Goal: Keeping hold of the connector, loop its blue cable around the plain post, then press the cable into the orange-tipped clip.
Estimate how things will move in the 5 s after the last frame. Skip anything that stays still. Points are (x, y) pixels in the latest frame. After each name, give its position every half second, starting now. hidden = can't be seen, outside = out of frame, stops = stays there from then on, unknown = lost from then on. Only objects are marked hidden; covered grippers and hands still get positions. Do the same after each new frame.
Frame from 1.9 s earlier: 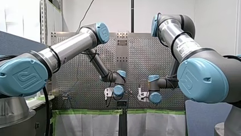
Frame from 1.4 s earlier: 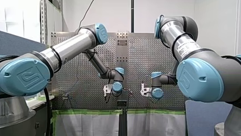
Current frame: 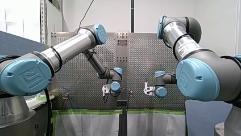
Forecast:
blue cable with connector: (121, 96) (122, 97) (125, 96) (126, 97) (126, 98) (127, 98) (127, 98) (127, 98) (126, 96) (125, 94) (124, 92)
robot's left gripper: (118, 90) (121, 93) (126, 90) (125, 94) (127, 95) (128, 95) (128, 95) (128, 95) (128, 95) (126, 90) (124, 84)

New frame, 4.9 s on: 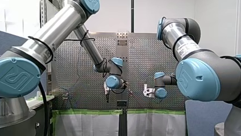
blue cable with connector: (125, 92) (123, 90) (122, 88) (119, 86) (116, 84) (114, 83) stops
robot's left gripper: (125, 85) (122, 82) (116, 79) (110, 77) (103, 76) (101, 71) stops
robot's right gripper: (154, 93) (153, 93) (154, 93) (157, 83) stops

